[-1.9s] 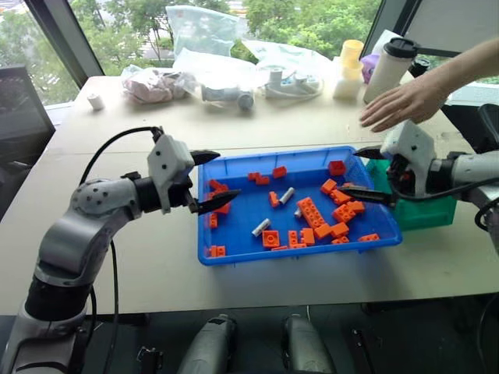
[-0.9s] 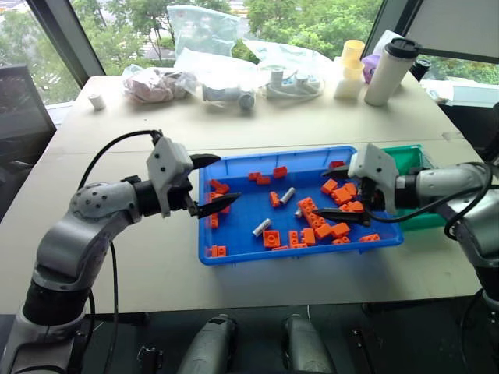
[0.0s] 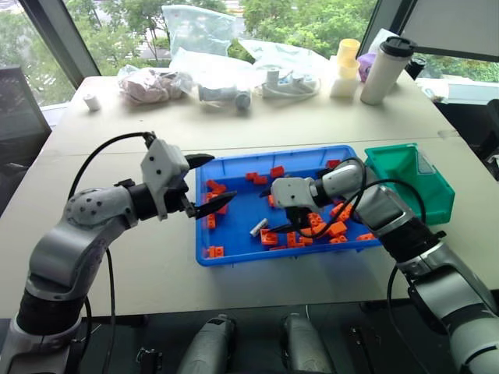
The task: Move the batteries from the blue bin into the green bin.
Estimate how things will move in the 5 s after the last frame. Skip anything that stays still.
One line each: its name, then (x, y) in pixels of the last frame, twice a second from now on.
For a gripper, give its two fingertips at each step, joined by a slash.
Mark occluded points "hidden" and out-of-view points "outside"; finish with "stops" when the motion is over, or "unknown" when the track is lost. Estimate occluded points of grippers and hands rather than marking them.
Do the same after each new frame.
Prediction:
white battery: (260, 227) (258, 226) (256, 226) (259, 216) (268, 191) (311, 148) (394, 158) (404, 197) hidden hidden hidden
long orange brick: (311, 213) (311, 213) (311, 213) (311, 213) (311, 213) (311, 213) (311, 213) (311, 213) (311, 213) (311, 211) (323, 182)
square orange brick: (269, 237) (276, 237) (283, 236) (287, 236) stops
left gripper: (215, 157)/(238, 192) (215, 156)/(238, 191) (215, 155)/(238, 190) (215, 154)/(238, 189) (215, 154)/(238, 189) (216, 154)/(239, 189) (229, 153)/(250, 188) stops
right gripper: (259, 196)/(267, 231) (258, 191)/(267, 228) (258, 186)/(266, 224) (258, 182)/(264, 215) (268, 174)/(269, 193) (313, 145)/(310, 154) (398, 156)/(394, 165) (366, 138)/(349, 168) (329, 183)/(312, 211) (316, 202)/(304, 218) (326, 173)/(317, 188)

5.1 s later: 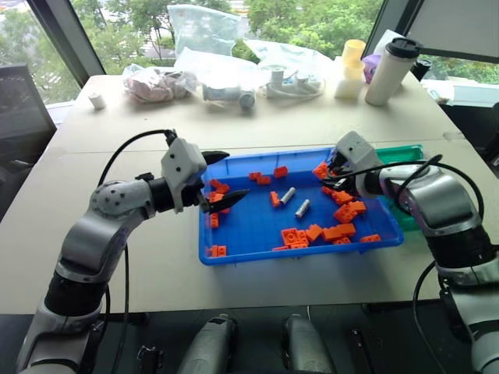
white battery: (302, 208) (302, 208) (302, 208) (302, 208) (301, 205) (419, 148) (402, 188) hidden hidden hidden (400, 193)
white battery: (287, 196) (287, 196) (287, 196) (287, 196) (287, 196) (287, 196) (287, 196) (287, 196) (287, 196) (286, 194) (364, 133)
long orange brick: (326, 175) (319, 176) (316, 177) (316, 177) (316, 177) (316, 177) (316, 177) (316, 177) hidden hidden (316, 177)
left gripper: (230, 154)/(250, 190) (230, 154)/(250, 190) (229, 154)/(249, 189) (228, 154)/(249, 190) (228, 153)/(249, 189) (233, 153)/(254, 188) (242, 150)/(261, 187) (229, 150)/(247, 188) stops
right gripper: (328, 166)/(320, 181) (314, 180)/(302, 203) (305, 194)/(290, 220) (306, 196)/(292, 223) (306, 197)/(295, 214) (424, 141)/(409, 155) (425, 147)/(401, 175) (327, 161)/(307, 186) (296, 186)/(279, 212) (292, 186)/(278, 203) (371, 126)/(351, 140)

